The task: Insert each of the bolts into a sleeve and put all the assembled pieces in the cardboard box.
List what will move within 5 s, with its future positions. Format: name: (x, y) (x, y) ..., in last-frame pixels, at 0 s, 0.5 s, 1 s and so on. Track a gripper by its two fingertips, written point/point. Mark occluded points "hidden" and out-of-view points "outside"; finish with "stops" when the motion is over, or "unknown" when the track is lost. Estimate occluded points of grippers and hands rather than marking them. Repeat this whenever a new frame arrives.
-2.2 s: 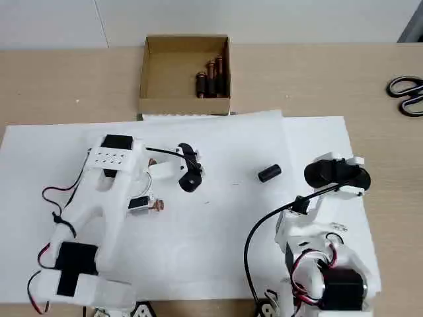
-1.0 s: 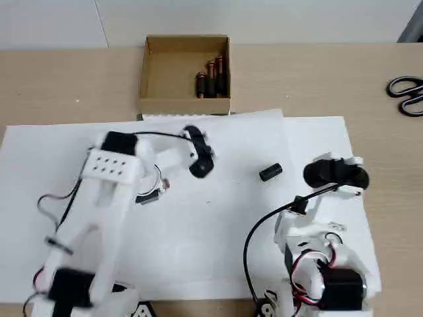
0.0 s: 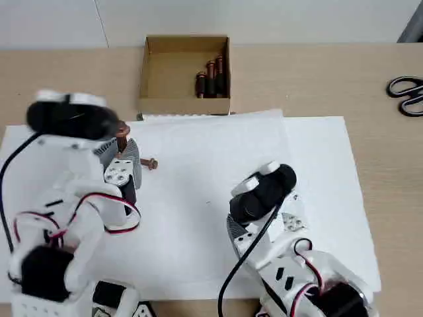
copper bolt: (122, 145) (136, 155) (151, 165) (164, 174) (171, 180) (179, 194) (187, 208) (195, 211) hidden hidden hidden
left gripper: (117, 138)/(130, 139) (129, 148)/(143, 147) (142, 158)/(155, 155) (153, 167)/(167, 162) (160, 173)/(175, 169) (168, 187)/(182, 186) (173, 200)/(187, 210) (167, 208)/(190, 222) (150, 197)/(171, 204) (134, 174)/(142, 176) (139, 179)/(147, 181)
right gripper: (232, 213)/(250, 203) (215, 214)/(232, 204) (198, 215)/(214, 205) (184, 216)/(200, 205) (183, 215)/(200, 205) (182, 216)/(199, 205) (182, 218)/(199, 207) (187, 216)/(204, 205) (207, 201)/(224, 191) (235, 180)/(252, 172) (231, 140)/(248, 133)

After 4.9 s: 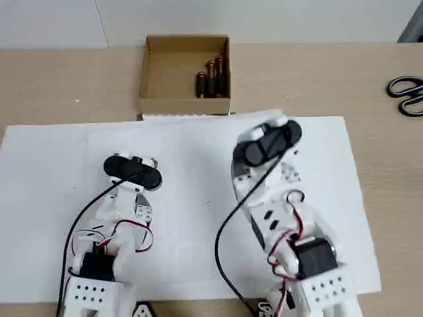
right gripper: (236, 152)/(253, 145) (212, 91)/(227, 85) (200, 81)/(217, 74) (191, 83)/(210, 76) (182, 85)/(203, 77) (189, 88)/(210, 82) (216, 110)/(238, 105) (243, 149)/(263, 139) (264, 176)/(268, 156) (272, 179)/(263, 157) (271, 180)/(260, 161)

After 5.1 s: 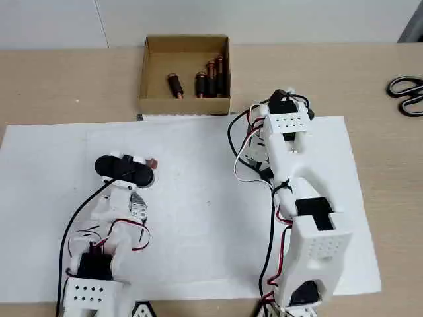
black sleeve: (270, 173) (270, 172) (266, 160) (272, 158) (277, 183) (277, 193) (277, 200) (274, 200) (273, 198) stops
left gripper: (132, 178)/(139, 179) (132, 178)/(139, 179) (132, 178)/(139, 179) (124, 172)/(133, 173) (122, 162)/(131, 165) (125, 164)/(130, 172) (130, 159)/(131, 172) (133, 152)/(133, 168) (138, 154)/(137, 168) (143, 159)/(143, 169) (149, 150)/(151, 158)
right gripper: (271, 181)/(260, 162) (273, 178)/(266, 165) (270, 167)/(262, 154) (278, 164)/(265, 153) (284, 188)/(270, 176) (284, 198)/(270, 186) (284, 204)/(269, 193) (281, 204)/(266, 193) (280, 202)/(265, 192) (280, 200)/(265, 191) (277, 200)/(271, 193)

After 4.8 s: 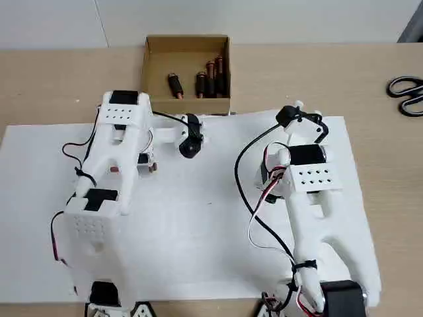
copper bolt: (134, 168) hidden (155, 109) (155, 124) (163, 135) (177, 157) (184, 162) (190, 174) (192, 184) (197, 189) (203, 190)
black sleeve: (273, 195) hidden (247, 202) (235, 205) hidden hidden hidden hidden hidden hidden hidden
left gripper: (144, 163)/(144, 172) (157, 129)/(162, 137) (154, 105)/(166, 111) (145, 114)/(161, 114) (147, 124)/(163, 117) (162, 145)/(177, 139) (170, 151)/(185, 145) (176, 162)/(190, 160) (178, 171)/(192, 173) (184, 175)/(196, 179) (179, 171)/(201, 186)
right gripper: (280, 199)/(265, 190) (271, 201)/(279, 197) (248, 205)/(267, 199) (218, 204)/(237, 196) (192, 193)/(210, 184) (190, 191)/(208, 182) (190, 191)/(208, 182) (190, 192)/(207, 182) (187, 195)/(204, 185) (191, 197)/(207, 187) (196, 197)/(212, 187)

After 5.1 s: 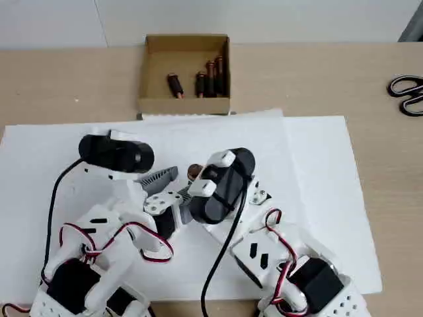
copper bolt: (204, 190) (199, 191) (204, 187) (221, 172) hidden hidden hidden hidden hidden (190, 78) (191, 77)
left gripper: (177, 170)/(202, 188) (177, 161)/(196, 181) (153, 156)/(162, 157) (131, 161)/(139, 163) (135, 169)/(143, 170) (137, 173)/(145, 175) (137, 173)/(145, 175) (137, 173)/(145, 175) (137, 173)/(145, 175) (135, 173)/(143, 175) (130, 173)/(138, 174)
right gripper: (197, 197)/(213, 187) (192, 197)/(208, 187) (197, 193)/(213, 183) (213, 167)/(230, 158) (212, 113)/(228, 105) (206, 80)/(221, 74) (193, 80)/(207, 76) (183, 78)/(197, 75) (183, 65)/(201, 62) (201, 64)/(221, 61) (246, 81)/(265, 79)

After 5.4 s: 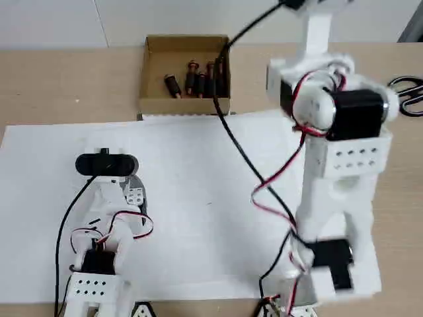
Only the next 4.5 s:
left gripper: (127, 172)/(135, 174) (127, 176)/(135, 177) (126, 196)/(135, 197) stops
right gripper: (282, 94)/(301, 93) (281, 172)/(292, 172) (274, 220)/(283, 219) (266, 228)/(276, 227) stops

